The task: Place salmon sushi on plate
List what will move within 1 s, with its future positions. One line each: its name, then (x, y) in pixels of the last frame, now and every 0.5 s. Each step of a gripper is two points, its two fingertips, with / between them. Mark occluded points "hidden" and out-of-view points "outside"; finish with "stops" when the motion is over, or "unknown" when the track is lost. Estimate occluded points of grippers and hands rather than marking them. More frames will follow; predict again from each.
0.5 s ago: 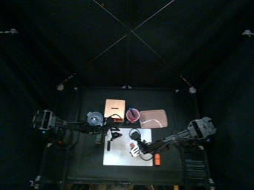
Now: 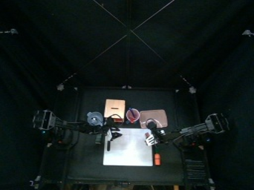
salmon sushi: (148, 136) (150, 123) (150, 119)
robot's right gripper: (142, 144)/(148, 140) (146, 127)/(151, 125) (147, 120)/(153, 118)

